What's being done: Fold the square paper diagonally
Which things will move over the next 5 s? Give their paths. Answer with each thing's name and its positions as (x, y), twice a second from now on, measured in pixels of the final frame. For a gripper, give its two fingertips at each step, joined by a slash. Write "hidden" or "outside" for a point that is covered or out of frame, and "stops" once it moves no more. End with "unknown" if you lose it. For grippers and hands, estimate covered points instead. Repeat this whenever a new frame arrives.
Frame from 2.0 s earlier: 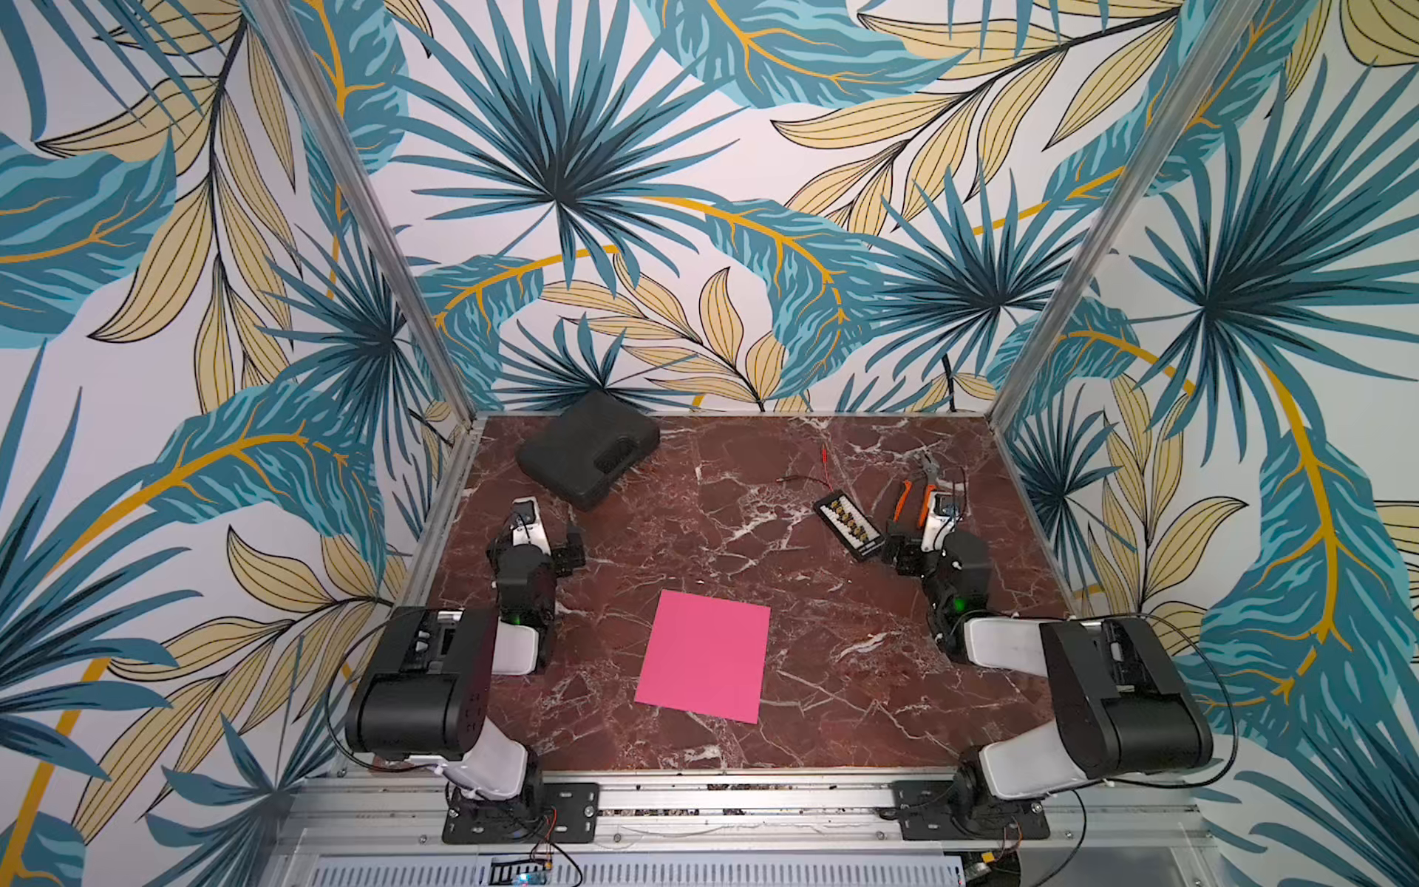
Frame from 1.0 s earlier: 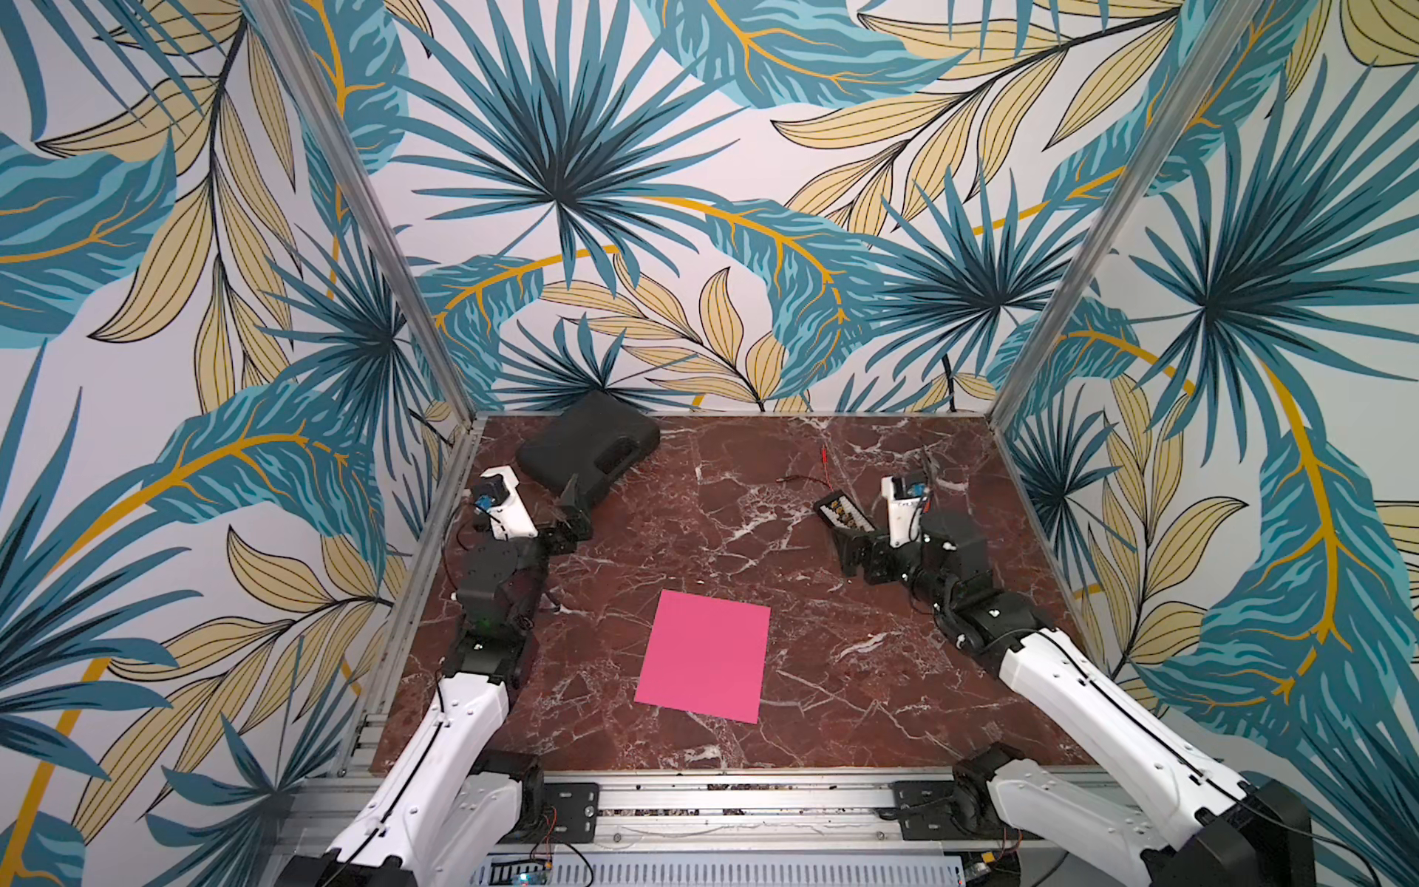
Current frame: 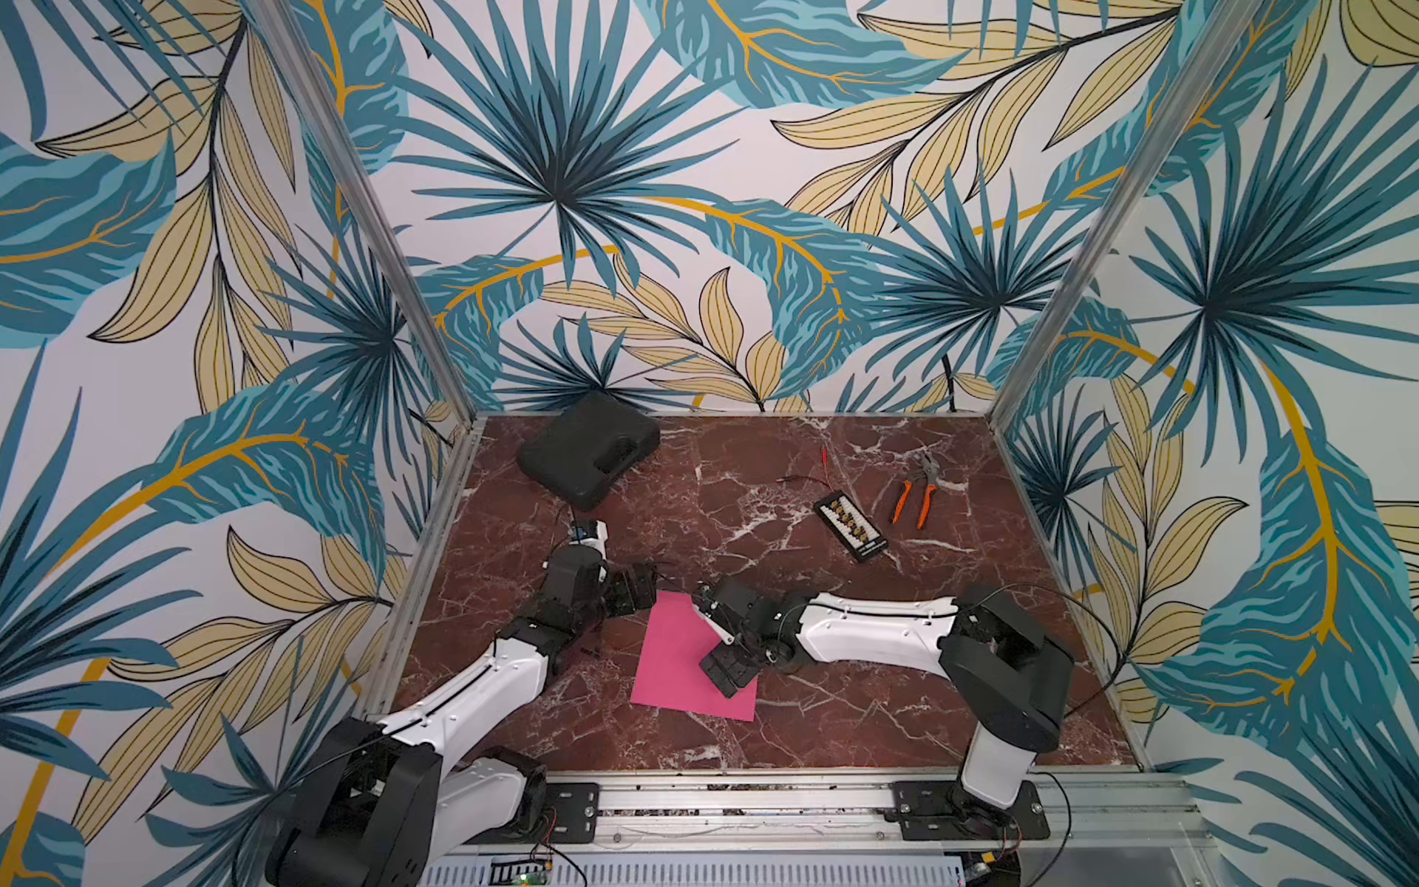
pink square paper: (698, 654) (701, 632) (701, 632) (701, 632) (708, 624) (711, 628) (715, 629) (716, 628) (715, 626) (729, 607) (769, 549)
left gripper: (645, 574)/(654, 563) (645, 583)/(650, 565) (663, 591)/(668, 577) (684, 596)/(684, 589) (706, 598)/(706, 594) (702, 608)/(702, 604) (705, 611)/(705, 607) (709, 610)/(709, 605) (707, 603)/(707, 599) (702, 574)/(705, 568) (690, 560)/(708, 542)
right gripper: (718, 685)/(707, 650) (716, 636)/(703, 601) (735, 645)/(721, 607) (738, 668)/(723, 626) (738, 664)/(724, 626) (737, 633)/(731, 616) (731, 604)/(729, 598) (723, 585)/(723, 581) (734, 585)/(734, 581) (750, 562)/(750, 558) (767, 526)/(767, 522)

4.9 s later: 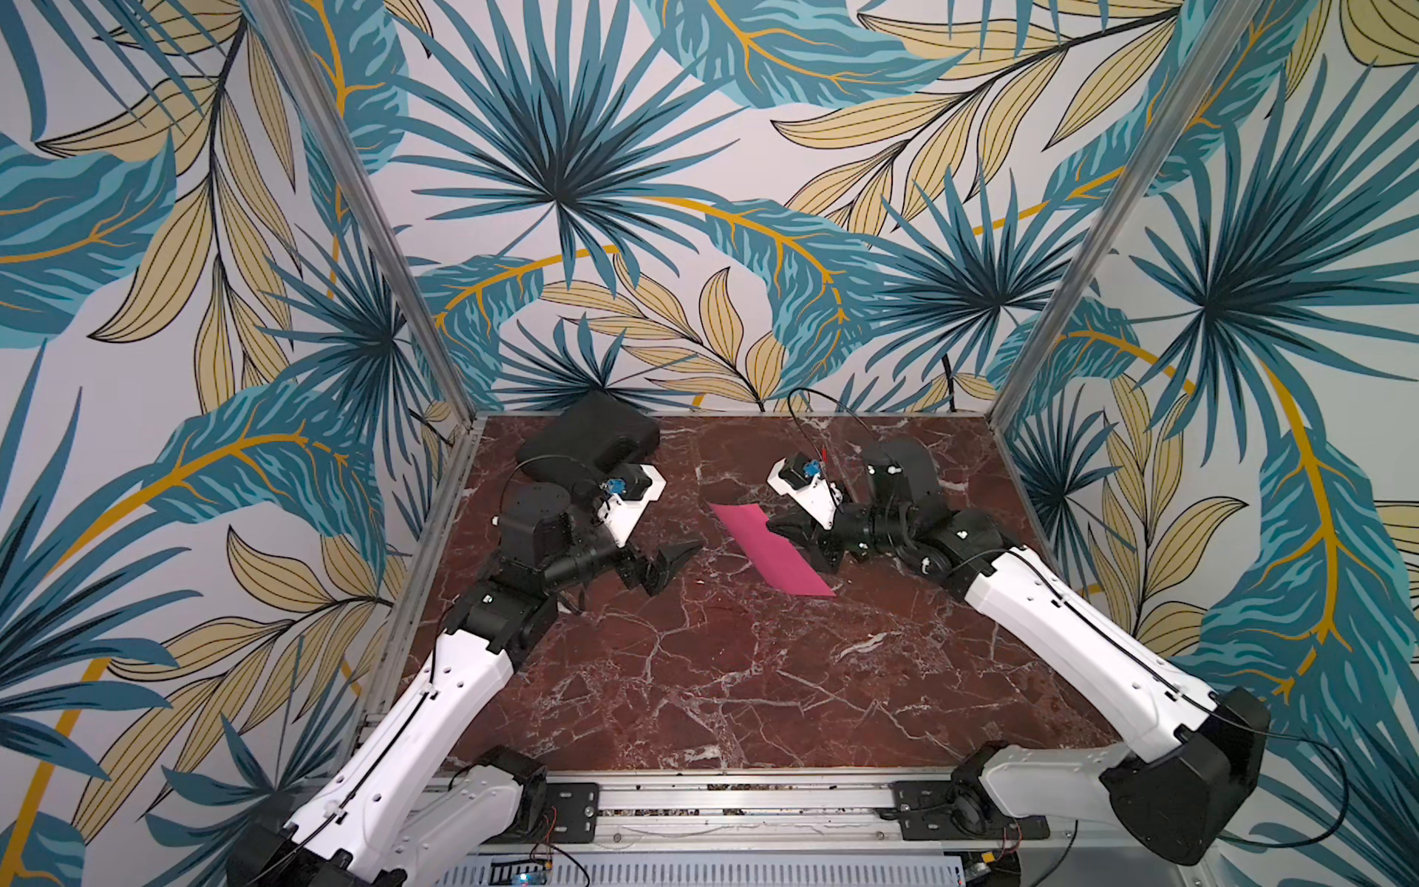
pink square paper: (772, 548) (754, 554) (751, 568) (745, 544) (741, 515) stops
left gripper: (683, 561)/(703, 541) (734, 554)/(738, 546) (742, 538)/(742, 533) (737, 517)/(737, 513) (724, 483)/(724, 479) (720, 468)/(720, 464) (715, 455)/(715, 451) (715, 456)/(715, 451) (725, 472)/(725, 465) (725, 470)/(725, 464) (715, 457)/(715, 452)
right gripper: (767, 526)/(767, 521) (763, 532)/(763, 528) (762, 532)/(763, 527) (784, 532)/(800, 516) (794, 535)/(818, 510) (780, 540)/(807, 510) (772, 549)/(802, 508) (776, 563)/(813, 502) (769, 562)/(816, 506) (767, 567)/(818, 508) (775, 578)/(818, 510)

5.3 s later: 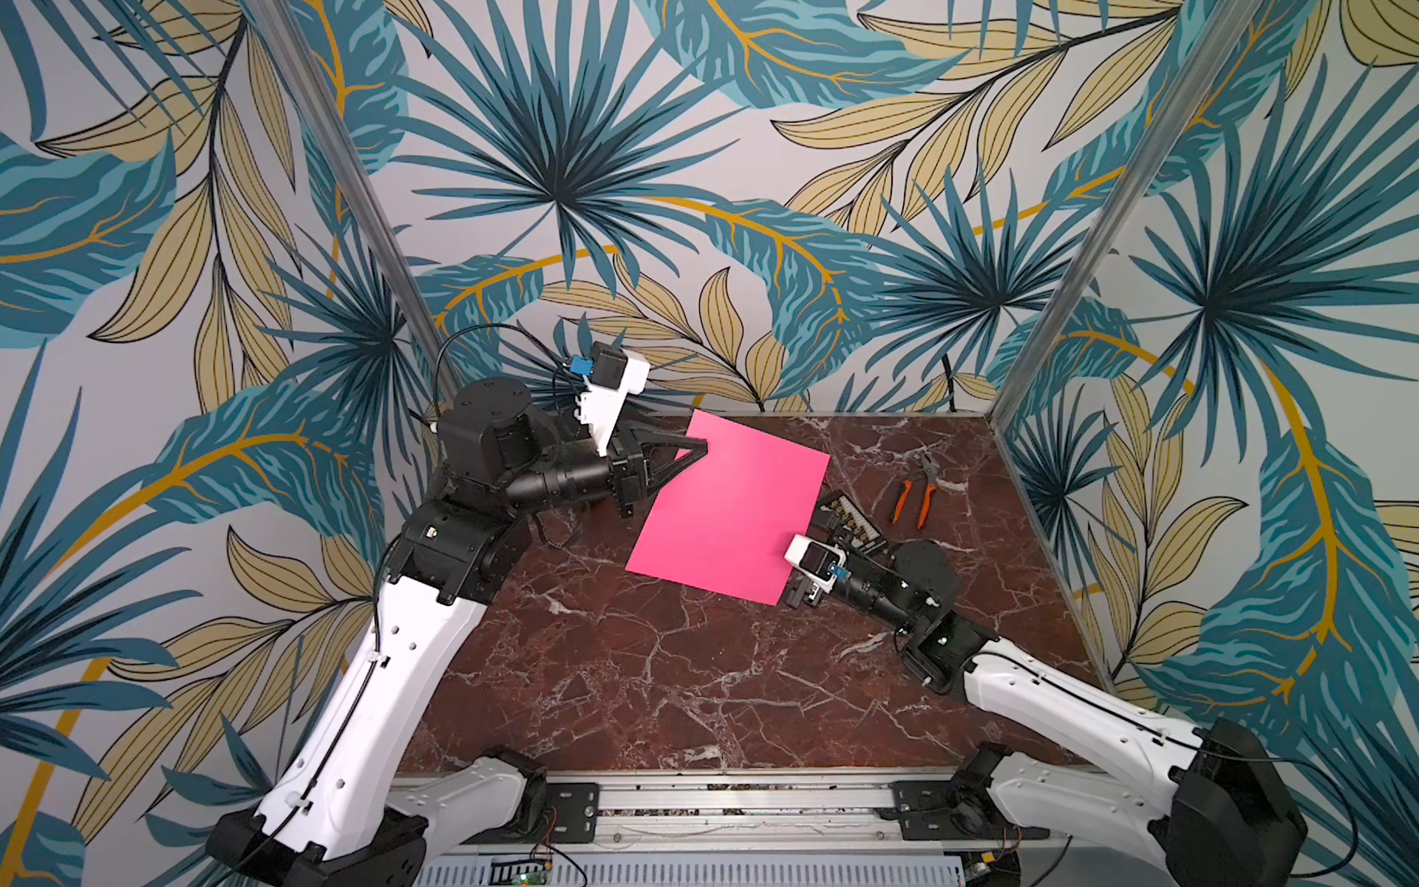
pink square paper: (730, 506) (726, 519) (721, 532) (723, 547) (726, 560) (728, 569) (731, 574) (733, 584) (733, 605) stops
left gripper: (707, 448)/(707, 443) (708, 462)/(708, 458) (709, 479)/(709, 475) (712, 499)/(712, 495) (714, 513)/(714, 509) (718, 522)/(718, 518) (726, 532)/(726, 527) (731, 553)/(731, 549) (730, 586)/(730, 582) stops
right gripper: (780, 585)/(818, 512) (775, 592)/(811, 521) (769, 599)/(803, 528) (772, 605)/(799, 536) (777, 614)/(795, 550) (774, 619)/(789, 569) (758, 620)/(771, 595) (747, 621)/(754, 613) (756, 615)/(758, 611) stops

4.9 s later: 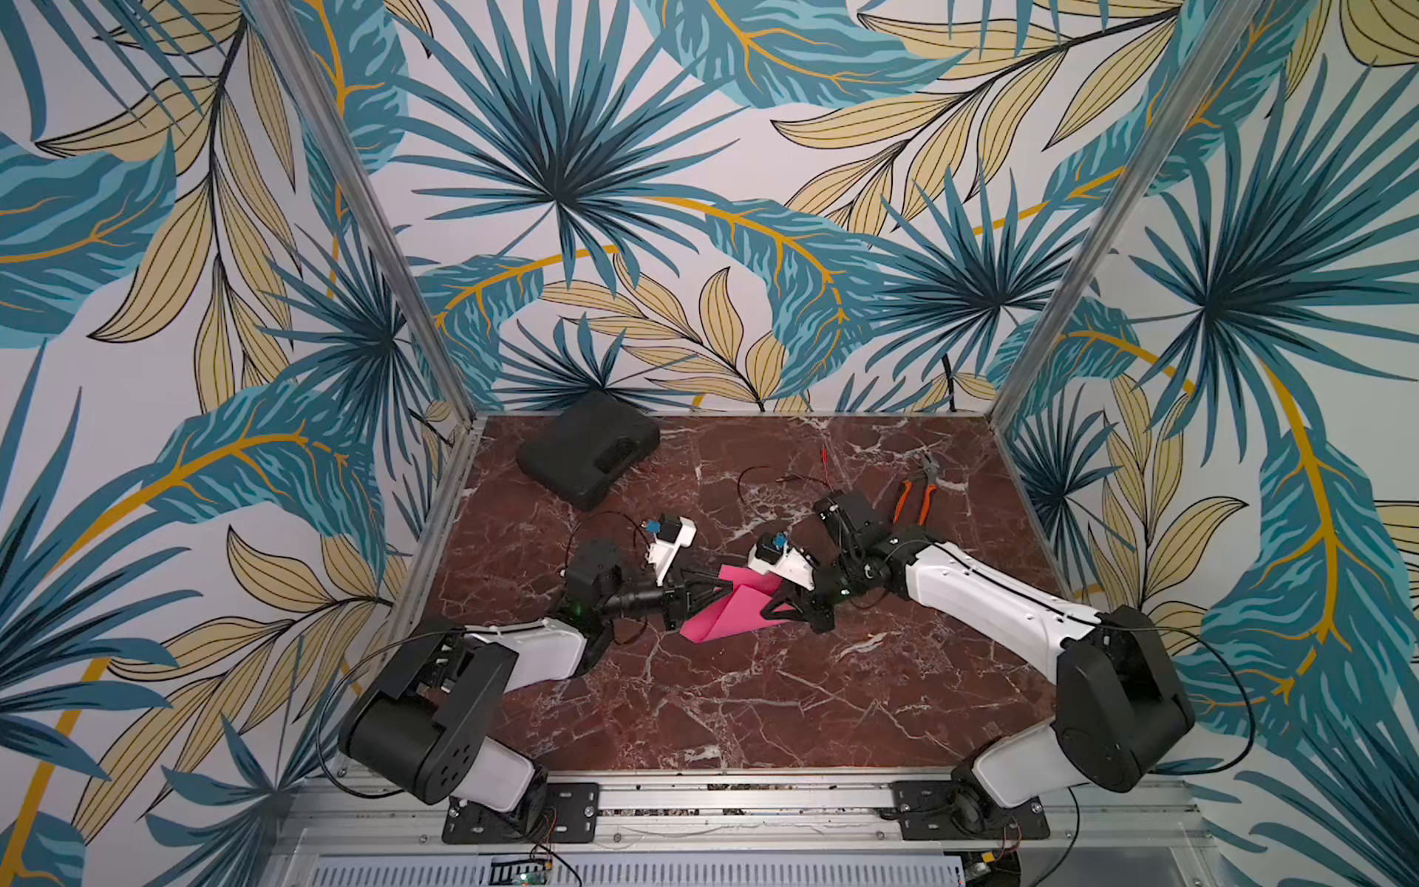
pink square paper: (738, 603) (738, 606) (734, 608) (730, 610) (726, 616) (725, 623) (726, 628) (729, 635) (728, 639) (732, 620) (734, 623)
left gripper: (734, 588)/(734, 583) (736, 590)/(736, 586) (735, 593)/(735, 589) (734, 596)/(734, 592) (731, 603)/(731, 598) (730, 610)/(730, 605) (728, 615)/(728, 611) (725, 621)/(725, 617) (721, 625)/(721, 621) (727, 607)/(727, 603) (730, 612)/(730, 608)
right gripper: (760, 614)/(763, 610) (760, 614)/(763, 610) (759, 613)/(762, 609) (758, 612)/(761, 608) (759, 619)/(762, 614) (759, 623)/(762, 618) (757, 623)/(758, 616) (750, 619)/(749, 610) (757, 617)/(750, 604) (786, 583)/(778, 569) (787, 610)/(774, 594)

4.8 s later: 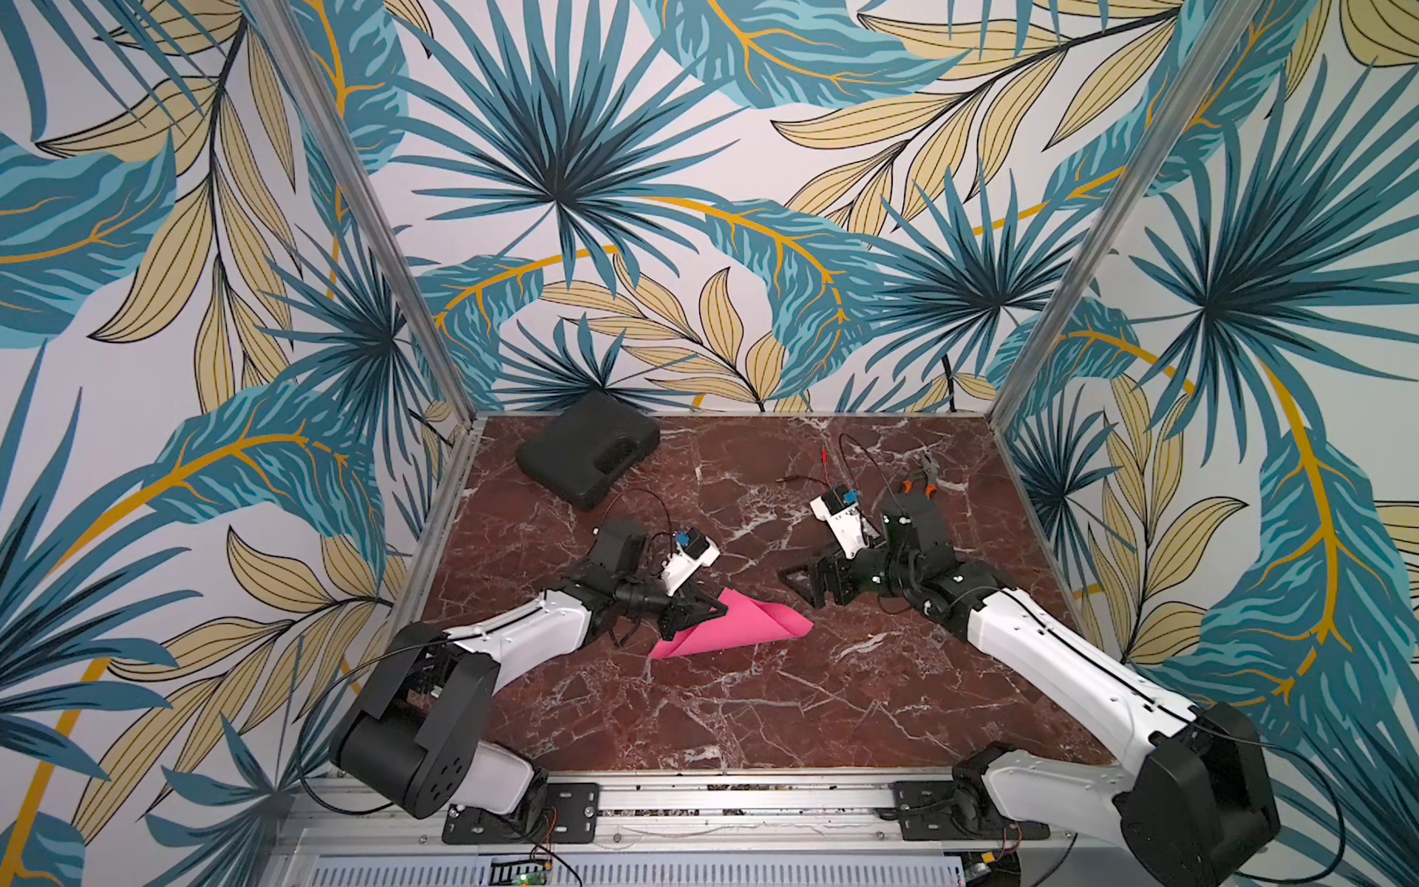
right gripper: (785, 585)/(778, 572) (779, 615)/(769, 602) (767, 623)/(762, 614) (757, 626)/(754, 621) stops

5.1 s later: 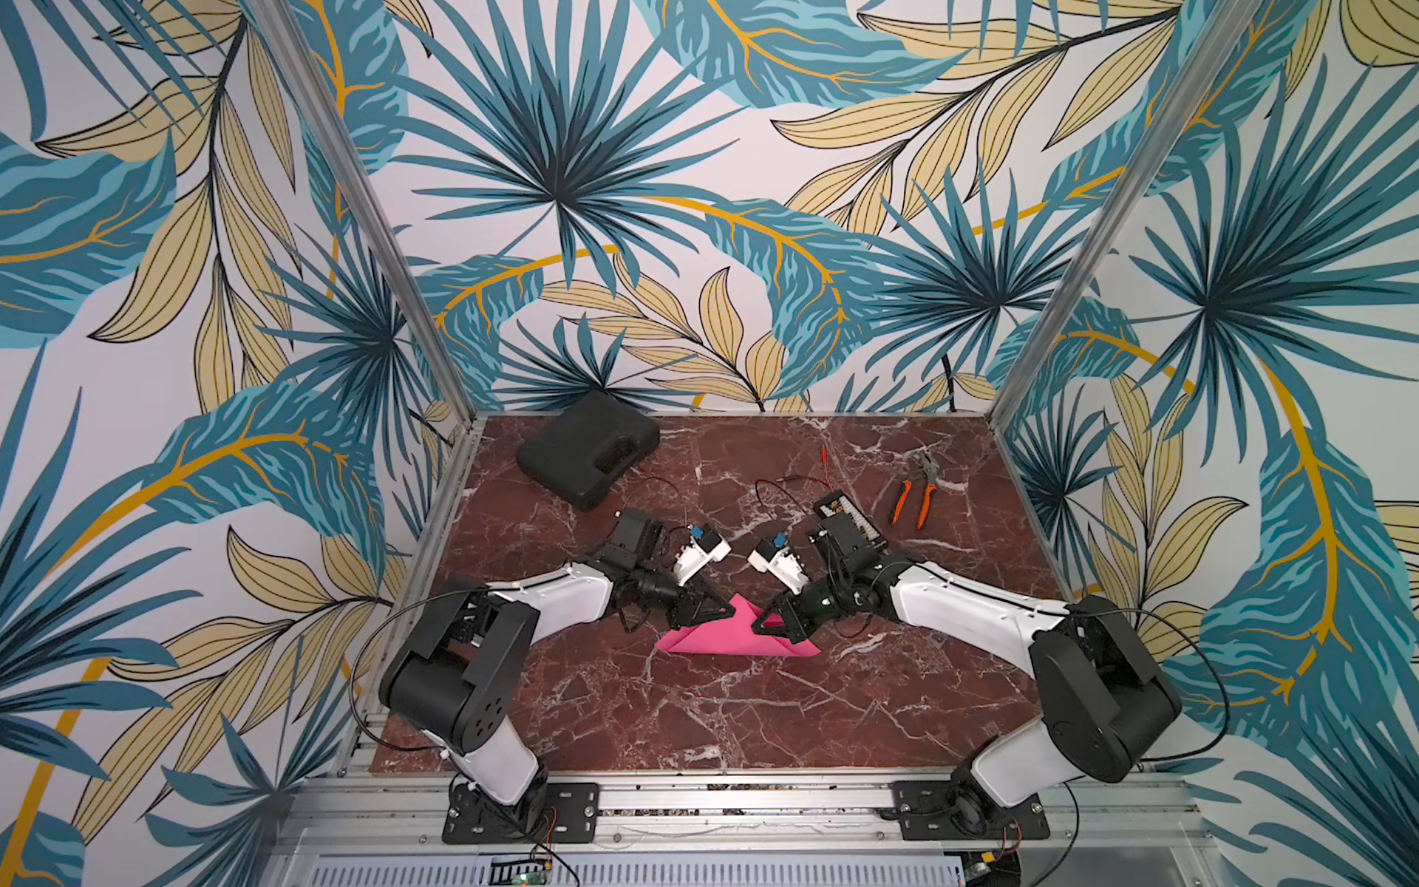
pink square paper: (736, 630) (734, 630) (736, 628) (736, 628) (739, 627) (747, 626) (756, 628) (758, 619) (765, 619) stops
right gripper: (752, 630)/(752, 625) (752, 630)/(752, 625) (752, 614)/(749, 608) (746, 618)/(746, 609) (744, 614)/(744, 606) (741, 607)/(741, 599) (747, 603)/(747, 598) (755, 593)/(755, 589) stops

